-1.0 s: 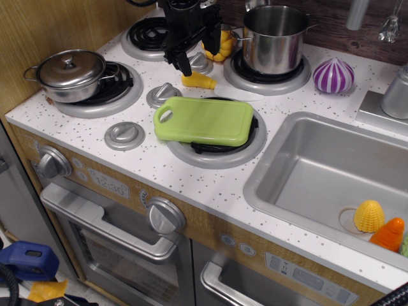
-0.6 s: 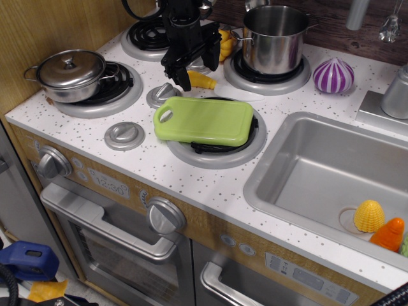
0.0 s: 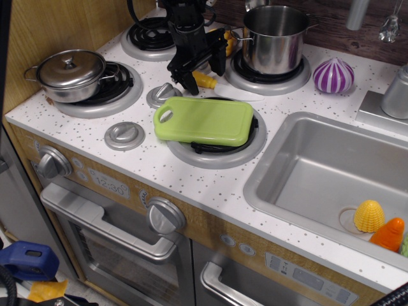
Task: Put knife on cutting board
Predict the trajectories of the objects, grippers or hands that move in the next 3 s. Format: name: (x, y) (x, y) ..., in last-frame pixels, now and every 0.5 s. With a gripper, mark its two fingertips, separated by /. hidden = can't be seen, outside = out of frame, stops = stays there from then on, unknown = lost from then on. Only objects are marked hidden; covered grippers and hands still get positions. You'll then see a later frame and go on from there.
toy knife with yellow handle: (222, 89) (222, 84) (215, 80) (203, 67) (203, 59) (212, 73) (221, 87)
black robot gripper: (194, 94)/(220, 75) (196, 87)/(213, 72) (190, 77)/(206, 64) (179, 54)/(195, 43) (177, 45)/(193, 33) (184, 61)/(199, 48) (191, 76)/(205, 62)

